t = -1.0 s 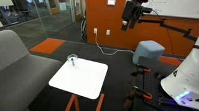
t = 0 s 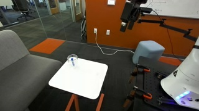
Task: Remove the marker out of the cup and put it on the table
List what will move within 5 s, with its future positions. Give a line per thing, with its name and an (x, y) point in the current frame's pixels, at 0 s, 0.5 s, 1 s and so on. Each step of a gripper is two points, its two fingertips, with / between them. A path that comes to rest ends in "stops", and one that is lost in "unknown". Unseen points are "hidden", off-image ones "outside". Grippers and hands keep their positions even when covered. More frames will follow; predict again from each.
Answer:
gripper: (128, 29)/(122, 31) (107, 40)/(97, 44) (89, 49)/(77, 51) (79, 48)/(67, 49) (81, 48)/(69, 49) (79, 50)/(71, 50) (79, 52)/(72, 52) (77, 54)/(72, 55) (76, 57)/(71, 58) (76, 59)/(71, 59) (74, 60)/(71, 60)

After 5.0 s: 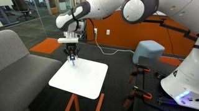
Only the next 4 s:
blue marker: (73, 62) (72, 62) (71, 60) (67, 54) (74, 52) (82, 58) (89, 64) (89, 68) (91, 70)
gripper: (74, 60)/(71, 60) (74, 60)/(70, 60) (72, 58)/(69, 58) (68, 52)/(66, 52) (72, 48)/(70, 48) (82, 56)/(80, 57) (90, 63)/(88, 64) (89, 66)/(87, 66) (91, 66)/(84, 66)

